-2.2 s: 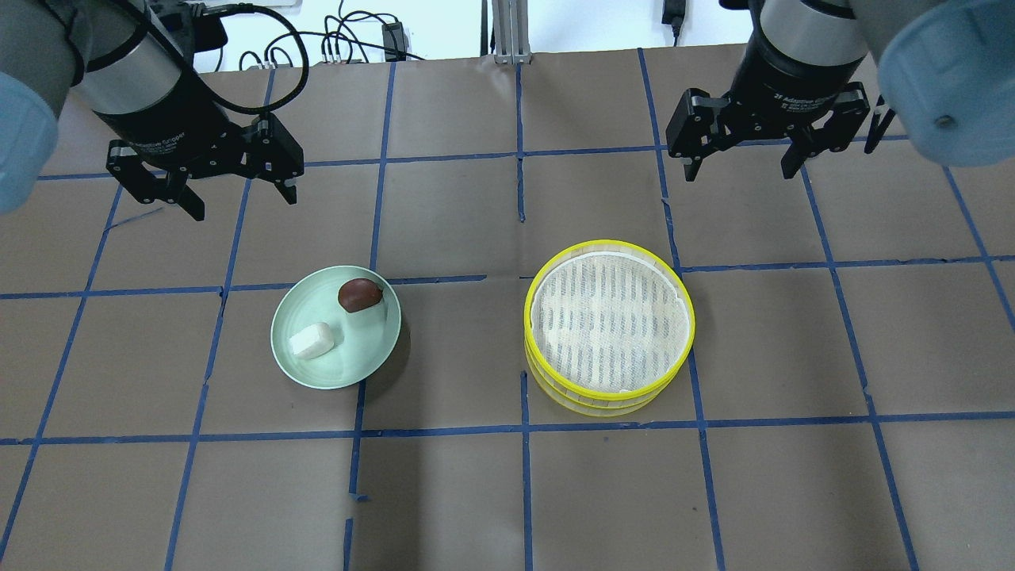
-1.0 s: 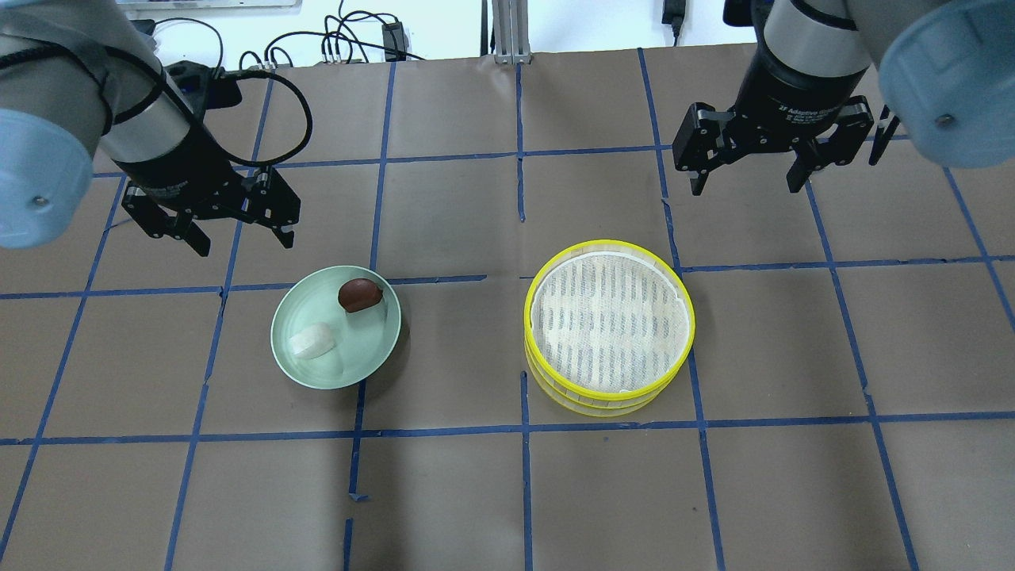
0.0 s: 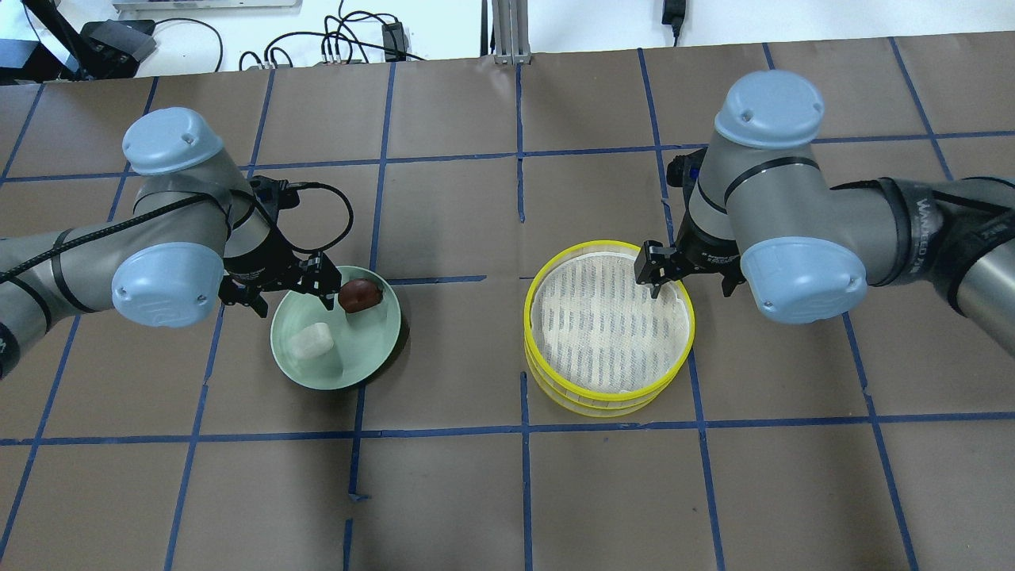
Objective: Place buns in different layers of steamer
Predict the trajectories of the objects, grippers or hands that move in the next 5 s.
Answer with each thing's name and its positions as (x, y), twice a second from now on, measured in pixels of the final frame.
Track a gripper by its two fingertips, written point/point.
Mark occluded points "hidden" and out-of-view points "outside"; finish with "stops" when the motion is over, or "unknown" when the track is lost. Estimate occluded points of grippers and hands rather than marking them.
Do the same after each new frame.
white bun: (312, 339) (312, 339) (315, 342) (311, 328) (369, 306) (433, 284) (489, 265) hidden (552, 254) (544, 267) (541, 273)
yellow-rimmed steamer layer: (609, 324) (609, 324) (607, 296) (626, 285) (682, 277) (741, 269) (793, 262) (793, 263) (792, 263) (787, 263) (773, 258)
yellow-rimmed steamer layer: (604, 339) (604, 339) (594, 309) (587, 303) stops
robot's left gripper: (269, 312)/(329, 305) (283, 324)/(340, 317) (294, 342)/(341, 335) (309, 328)/(318, 326) (299, 287)/(308, 285) (367, 254)/(376, 251) (493, 263)/(502, 259) (557, 279)/(562, 275) (531, 280)/(578, 257) (490, 260)/(547, 235) (508, 269)/(564, 242)
robot's right gripper: (656, 287)/(722, 287) (661, 298)/(710, 298) (683, 299)/(689, 299) (700, 285)/(706, 285) (838, 262)/(844, 262) (874, 261)/(881, 261) (874, 261)/(881, 261) (875, 263)/(881, 263) (874, 262)/(881, 262) (868, 261)/(874, 261) (864, 260)/(870, 260)

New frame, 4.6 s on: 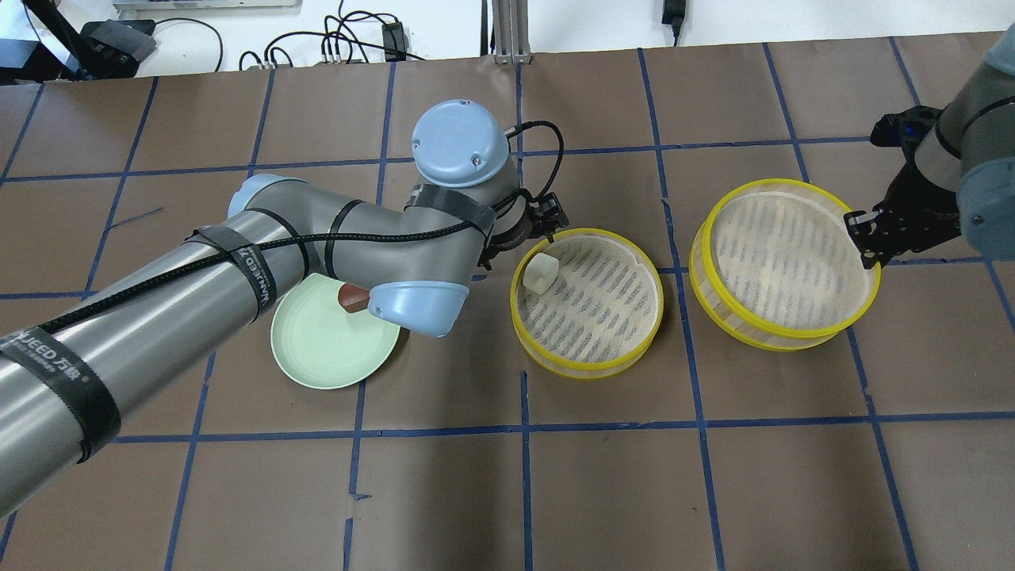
brown bun: (360, 295) (360, 295) (360, 295) (360, 295) (360, 295) (360, 295) (360, 295) (361, 298) (355, 282) (365, 263) (461, 255)
yellow-rimmed steamer layer: (785, 263) (769, 256) (679, 253) (622, 265) (593, 276) (593, 282) (596, 290) (594, 300) stops
robot's left gripper: (491, 262)/(547, 237) (495, 259)/(553, 235) (365, 221)/(424, 209) (297, 246)/(354, 237) (311, 283)/(366, 269) (328, 292)/(381, 276) (332, 299)/(384, 284) (349, 310)/(377, 302) (353, 291)/(360, 289) (351, 270)/(358, 268) (452, 242)/(459, 239)
robot's right gripper: (867, 262)/(874, 262) (854, 256)/(860, 256) (758, 241)/(765, 241) (694, 254)/(700, 253) (666, 261)/(672, 261) (666, 268)/(672, 267) (671, 276)/(676, 275) (669, 285)/(675, 284) (668, 288)/(675, 286) (654, 238)/(714, 233) (683, 172)/(768, 175)

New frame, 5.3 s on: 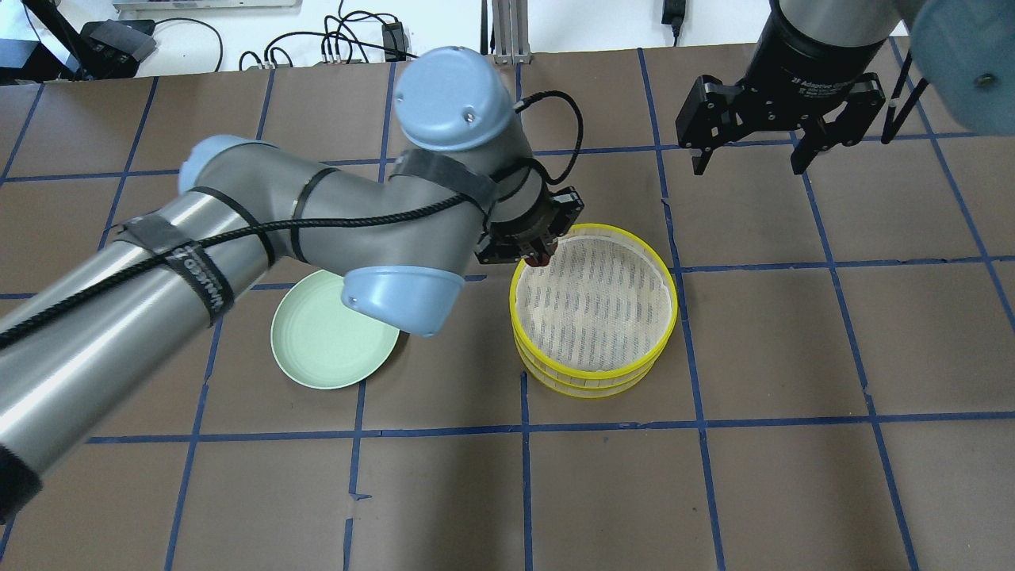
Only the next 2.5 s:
brown bun: (539, 252) (548, 282) stops
robot's left gripper: (533, 252)/(540, 248) (559, 272)/(594, 252) (488, 234)/(552, 207) (320, 198)/(393, 184) (182, 191)/(267, 182) (168, 204)/(255, 196)

